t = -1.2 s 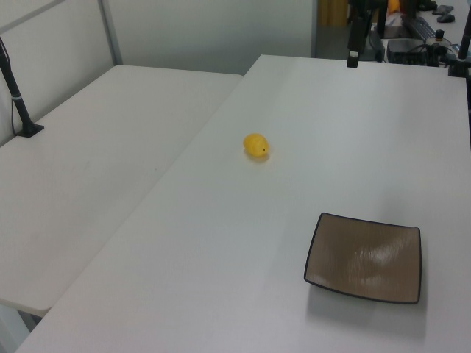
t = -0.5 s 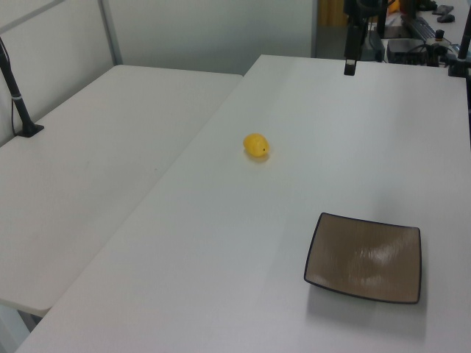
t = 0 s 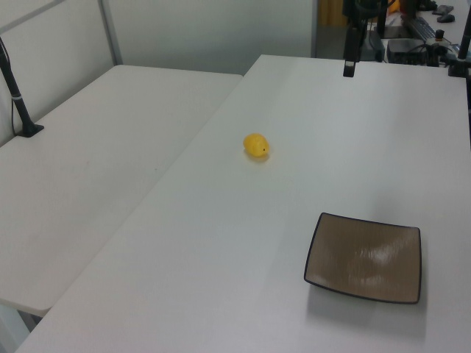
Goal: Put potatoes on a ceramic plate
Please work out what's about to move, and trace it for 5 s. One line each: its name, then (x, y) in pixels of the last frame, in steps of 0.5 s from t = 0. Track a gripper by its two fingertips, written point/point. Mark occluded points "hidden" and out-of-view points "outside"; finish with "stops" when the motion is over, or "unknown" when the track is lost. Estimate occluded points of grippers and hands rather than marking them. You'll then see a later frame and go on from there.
yellow potato: (256, 145) (256, 145) (256, 145) (256, 145) (256, 145) (256, 145) (256, 145) (256, 145) (255, 146) (251, 134) (254, 107)
gripper: (354, 63)/(348, 76) (333, 63)/(317, 75) (310, 66)/(287, 74) (284, 70)/(259, 75) (272, 96)/(248, 104) (267, 115)/(245, 125) (270, 128)/(247, 139) (269, 138)/(247, 150) (264, 146)/(250, 155) (262, 142)/(248, 150) (263, 109)/(248, 116)

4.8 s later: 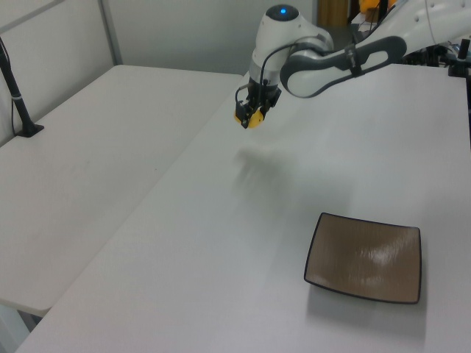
yellow potato: (249, 118) (262, 90) (301, 75) (337, 88) (370, 131) (363, 188) (359, 235) (363, 253) (364, 256) stops
gripper: (260, 120)/(245, 128) (274, 93)/(259, 100) (314, 73)/(303, 81) (351, 85)/(344, 95) (383, 126)/(383, 139) (374, 185)/(372, 200) (371, 233)/(369, 251) (375, 239)/(371, 264) (364, 193)/(355, 219) (378, 73)/(358, 88) (362, 51)/(353, 63)

